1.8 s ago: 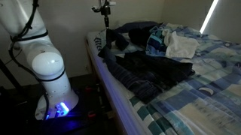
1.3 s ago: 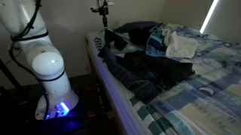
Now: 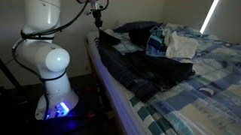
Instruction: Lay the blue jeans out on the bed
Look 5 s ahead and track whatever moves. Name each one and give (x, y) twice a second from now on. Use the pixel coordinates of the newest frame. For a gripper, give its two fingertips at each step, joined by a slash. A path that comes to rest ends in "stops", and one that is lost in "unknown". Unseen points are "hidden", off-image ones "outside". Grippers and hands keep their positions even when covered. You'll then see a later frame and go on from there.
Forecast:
gripper: (100, 32)/(100, 32) (102, 31)/(101, 31) (105, 29)/(102, 29) (110, 27)/(106, 27) (116, 27)/(115, 28) (120, 29)/(122, 30) (119, 34)/(124, 34) (116, 36)/(122, 36) (118, 37)/(124, 37) (128, 37)/(135, 37) (131, 42)/(138, 42)

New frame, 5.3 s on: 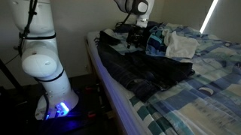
dark blue jeans: (142, 68) (142, 68) (142, 68) (142, 68) (142, 67) (141, 66) (140, 65) (140, 65) stops
gripper: (129, 49)/(136, 48) (131, 55)/(139, 54) (136, 54)/(145, 52) (136, 59)/(145, 57) (140, 59)/(144, 58) (137, 46)/(138, 46) (129, 37)/(130, 36) (121, 39)/(123, 37) (122, 40)/(127, 37) (129, 39)/(136, 36) (135, 40)/(143, 37)

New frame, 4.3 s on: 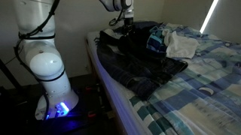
gripper: (127, 39)/(133, 36) (134, 39)/(142, 37) (136, 43)/(145, 40) (134, 47)/(144, 45) (130, 51)/(142, 50) (134, 53)/(145, 51) (137, 56)/(147, 54) (140, 56)/(144, 55) (135, 49)/(136, 49) (134, 44)/(135, 44) (131, 34)/(131, 33)

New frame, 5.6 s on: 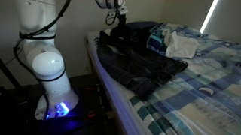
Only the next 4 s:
gripper: (123, 30)/(123, 30) (115, 31)/(115, 30) (110, 34)/(110, 34) (108, 36)/(109, 34) (111, 33)/(113, 29) (116, 29)/(118, 25) (117, 28)/(119, 24) (115, 25)/(118, 22) (116, 23)/(120, 20)

